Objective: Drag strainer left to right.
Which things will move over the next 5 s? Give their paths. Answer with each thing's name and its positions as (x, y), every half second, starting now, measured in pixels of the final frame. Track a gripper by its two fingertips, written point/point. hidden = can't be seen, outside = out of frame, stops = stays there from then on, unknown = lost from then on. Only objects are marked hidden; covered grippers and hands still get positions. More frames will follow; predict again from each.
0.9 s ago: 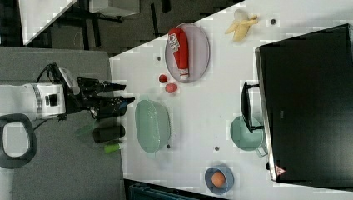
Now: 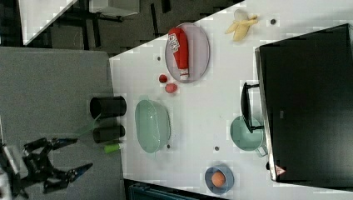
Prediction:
green oval strainer: (153, 126) (153, 126) (153, 126) (153, 126) (153, 126) (153, 126) (153, 126) (157, 125) (164, 123) (175, 119) (186, 116)
black robot gripper: (78, 140)/(93, 164) (94, 133)/(107, 155) (110, 126)/(121, 147) (129, 122)/(136, 143) (147, 118)/(152, 139) (156, 113)/(159, 134) (156, 110)/(159, 131) (161, 110)/(164, 132) (169, 108)/(171, 131) (181, 104)/(183, 128) (193, 100)/(195, 125)

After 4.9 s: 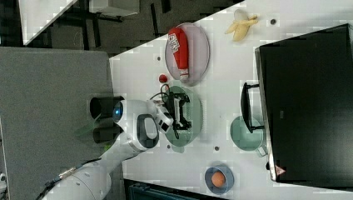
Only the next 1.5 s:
green oval strainer: (183, 116) (195, 117) (203, 118) (206, 118)
black robot gripper: (190, 101)/(191, 125) (203, 100)/(205, 126) (212, 100)/(214, 127) (216, 101)/(218, 128)

